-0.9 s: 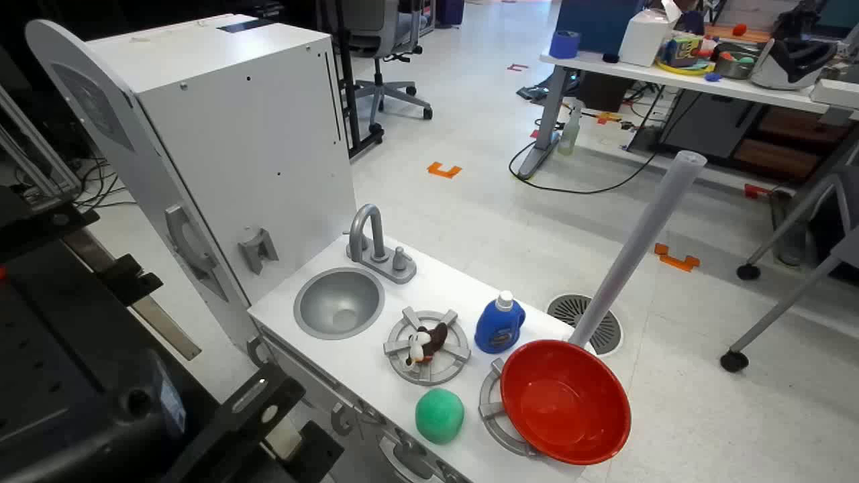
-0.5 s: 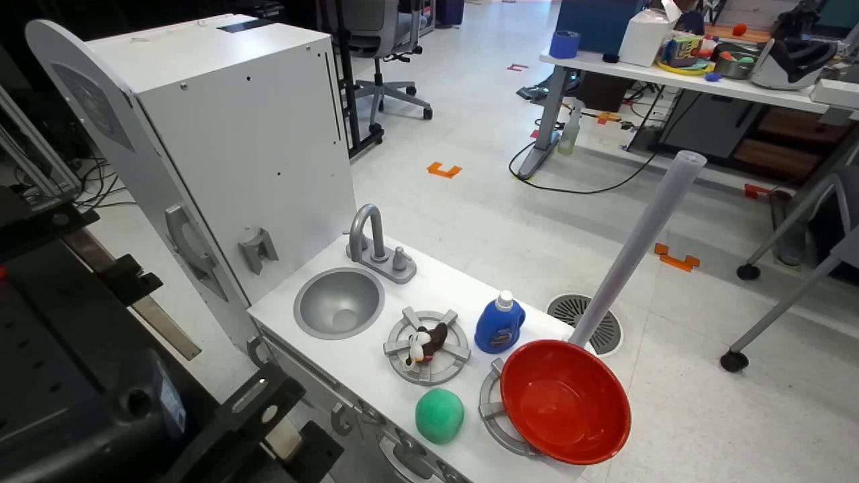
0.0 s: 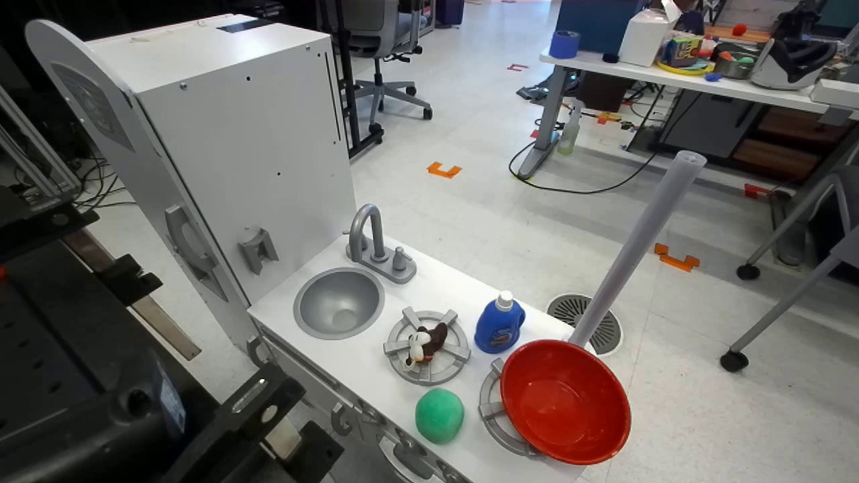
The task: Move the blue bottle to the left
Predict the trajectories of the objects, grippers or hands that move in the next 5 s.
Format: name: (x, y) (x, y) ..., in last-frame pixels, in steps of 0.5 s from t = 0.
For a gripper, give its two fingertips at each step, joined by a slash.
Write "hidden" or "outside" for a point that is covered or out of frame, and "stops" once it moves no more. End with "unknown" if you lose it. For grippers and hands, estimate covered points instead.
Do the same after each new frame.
blue bottle with white cap: (499, 325) (499, 325) (499, 325) (499, 325) (499, 325) (499, 325) (499, 325) (499, 325) (499, 326) (493, 325) (465, 281)
gripper: outside outside (445, 10)/(405, 19) (526, 187)/(490, 173) (508, 280)/(486, 254) (510, 296)/(494, 264) (514, 304)/(503, 271) (515, 314)/(508, 278) (510, 319)/(507, 296) (507, 307)/(506, 298) (468, 257)/(467, 249)

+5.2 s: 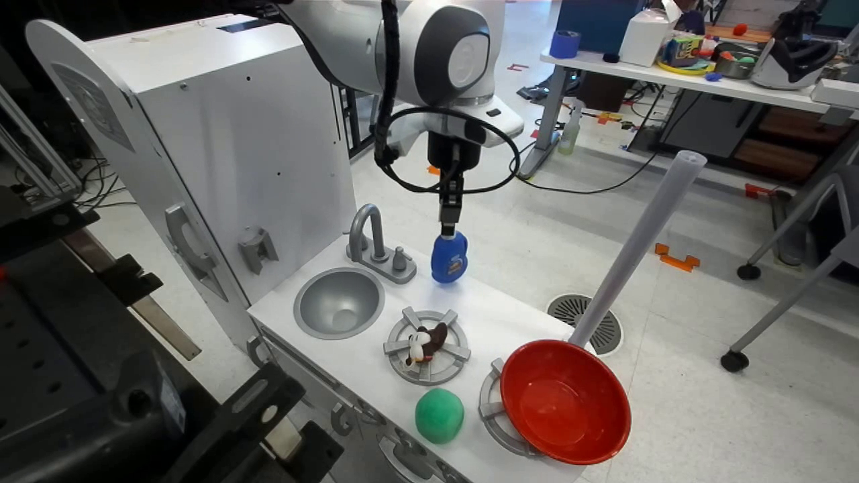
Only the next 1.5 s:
blue bottle with white cap: (450, 255) (428, 248) (430, 267) (434, 274)
gripper: (449, 235)/(449, 227) (427, 228)/(427, 220) (428, 247)/(429, 239) (430, 259)/(431, 246)

